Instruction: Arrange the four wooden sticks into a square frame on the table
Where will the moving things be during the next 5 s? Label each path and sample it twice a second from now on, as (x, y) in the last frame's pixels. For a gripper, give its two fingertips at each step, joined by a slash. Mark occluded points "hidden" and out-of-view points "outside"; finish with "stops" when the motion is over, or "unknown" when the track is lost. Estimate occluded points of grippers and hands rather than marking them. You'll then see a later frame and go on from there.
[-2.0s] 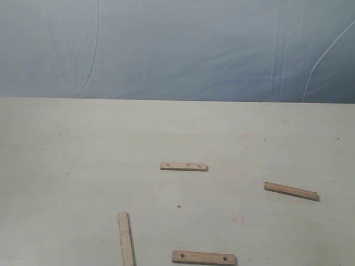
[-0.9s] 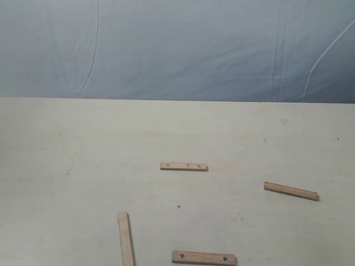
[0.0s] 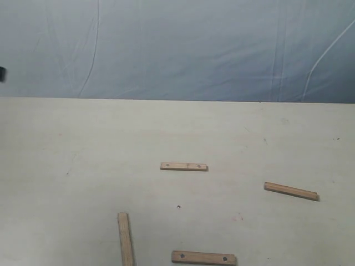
plain light wooden stick: (126, 242) (126, 242) (126, 242) (126, 242) (126, 241) (149, 194) (164, 177) (162, 182) (158, 181) stops
light wooden stick with two dots: (184, 167) (184, 167) (184, 167) (184, 167) (184, 167) (184, 167) (184, 167) (180, 166) (176, 166) stops
robot's left gripper: outside (92, 196)/(121, 196) (115, 224)/(144, 223) (120, 238)/(149, 238) (122, 238)/(135, 239) (146, 193)/(157, 193) (163, 176)/(174, 176) (160, 177)/(170, 178) (143, 174)/(172, 176) (115, 150)/(115, 150) (63, 146)/(64, 146)

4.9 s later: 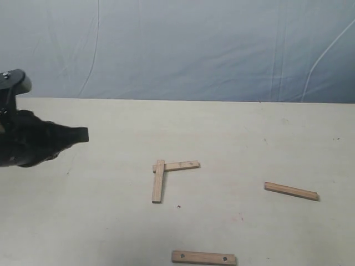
plain brown wooden stick: (291, 191) (291, 191) (291, 191) (291, 191) (291, 191) (280, 187) (222, 184) (197, 182) (196, 181) (194, 180) (191, 177)
robot's left gripper: (70, 139)/(71, 139) outside outside outside stops
robot's right gripper: outside outside (347, 90)/(347, 90) (294, 182)/(311, 167) (280, 197)/(292, 181) (276, 188)/(285, 184) (212, 185)/(223, 185) (188, 178)/(199, 178) (190, 179)/(201, 179) (188, 179)/(198, 179) (186, 176)/(196, 177)

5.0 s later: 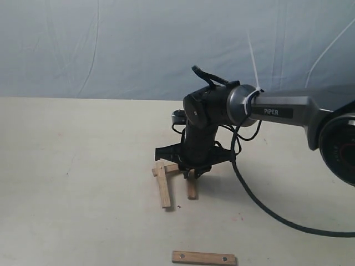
plain light wooden stick: (163, 185) (173, 206) (183, 227) (191, 245) (191, 215) (189, 196) (186, 192) stops
light wooden stick with two dots: (175, 167) (187, 187) (199, 206) (208, 222) (206, 194) (203, 179) (199, 176) stops
plain brown wooden stick: (191, 177) (204, 199) (217, 220) (226, 239) (224, 208) (219, 189) (215, 185) stops
brown wooden stick with two dots: (204, 258) (207, 259) (210, 259) (212, 261) (211, 229) (207, 209) (204, 203) stops
robot's right gripper: (186, 176)/(196, 177) (218, 176)/(230, 176) (208, 217)/(220, 219) (219, 235)/(231, 236) (216, 209)/(228, 210) (215, 186)/(226, 187) (204, 183)/(223, 185) (281, 183)/(281, 183) outside outside outside

